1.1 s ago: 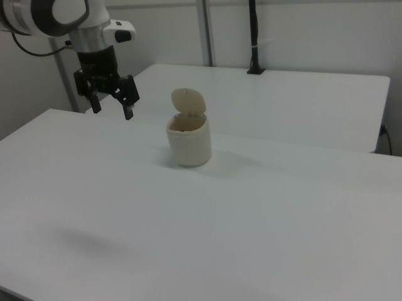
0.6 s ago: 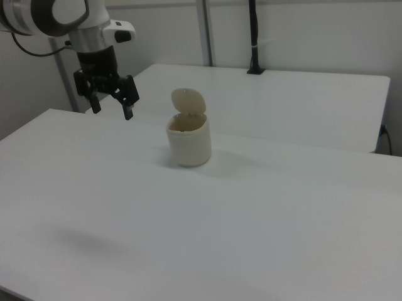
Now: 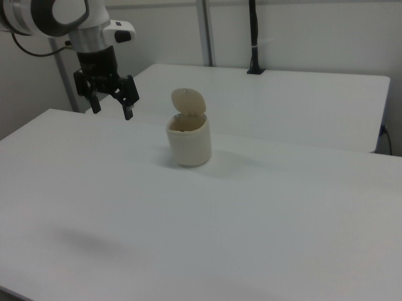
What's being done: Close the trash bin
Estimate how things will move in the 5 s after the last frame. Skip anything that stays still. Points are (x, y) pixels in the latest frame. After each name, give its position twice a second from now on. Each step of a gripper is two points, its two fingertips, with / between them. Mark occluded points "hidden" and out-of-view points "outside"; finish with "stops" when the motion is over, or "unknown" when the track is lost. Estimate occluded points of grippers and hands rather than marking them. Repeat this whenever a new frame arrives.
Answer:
gripper: (129, 118)/(100, 112) (131, 118)/(102, 113) (144, 112)/(115, 108) (170, 100)/(159, 96) (176, 83)/(176, 83) (183, 74)/(183, 74) (186, 74)/(186, 74) (190, 82)/(189, 82) (191, 87)/(191, 87) (191, 87)/(191, 87) (189, 96)/(189, 96)

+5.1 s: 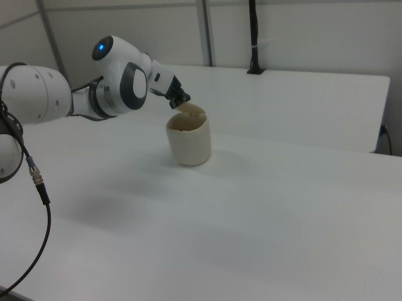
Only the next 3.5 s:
beige trash bin lid: (188, 108) (187, 113) (187, 117) (187, 122) stops
gripper: (189, 99)/(188, 99) (186, 113)/(186, 113) (181, 121)/(181, 121) (182, 124)/(182, 124) (184, 124)/(183, 124) (174, 116)/(171, 107) (143, 115)/(142, 95) (111, 122)/(107, 105)

